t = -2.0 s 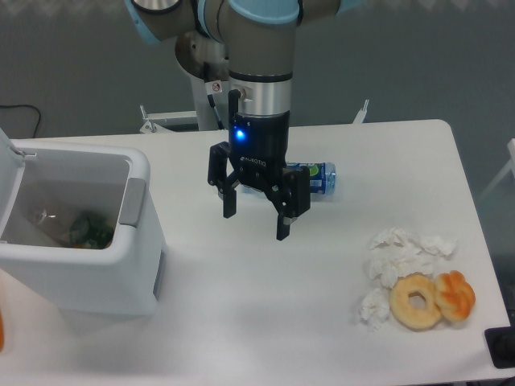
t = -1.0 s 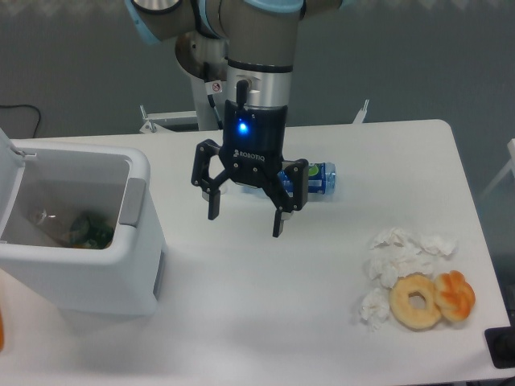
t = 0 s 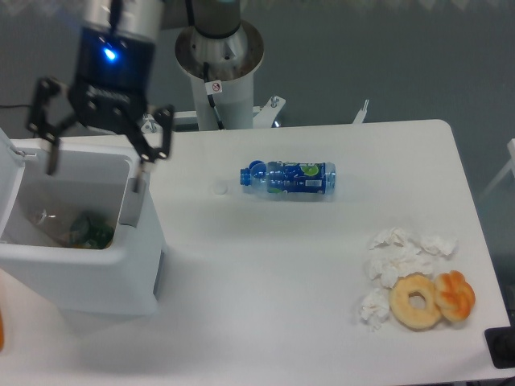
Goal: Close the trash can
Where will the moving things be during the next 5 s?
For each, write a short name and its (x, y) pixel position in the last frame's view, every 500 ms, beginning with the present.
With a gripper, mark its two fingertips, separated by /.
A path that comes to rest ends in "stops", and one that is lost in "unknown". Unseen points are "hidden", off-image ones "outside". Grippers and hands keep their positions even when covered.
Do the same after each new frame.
white trash can lid: (5, 182) (5, 182) (5, 182) (5, 182) (5, 182) (5, 182) (5, 175) (6, 165) (14, 172) (29, 187) (44, 191)
gripper: (132, 192)/(54, 177) (33, 150)/outside outside outside outside outside outside outside outside (52, 179)/outside (85, 189)/(25, 159)

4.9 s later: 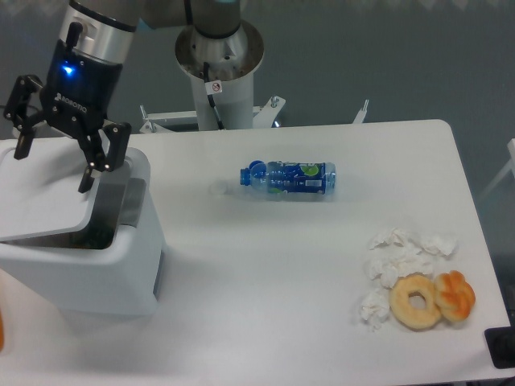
white trash can lid: (43, 191) (49, 193) (54, 195) (57, 197) stops
gripper: (84, 189)/(24, 158) (89, 195)/(30, 165) (96, 202)/(41, 172) (101, 204)/(47, 175) (102, 205)/(49, 175) (102, 205)/(49, 175) (102, 207)/(50, 177) (103, 207)/(51, 177) (103, 206)/(50, 176) (125, 202)/(70, 174) (211, 196)/(150, 177)

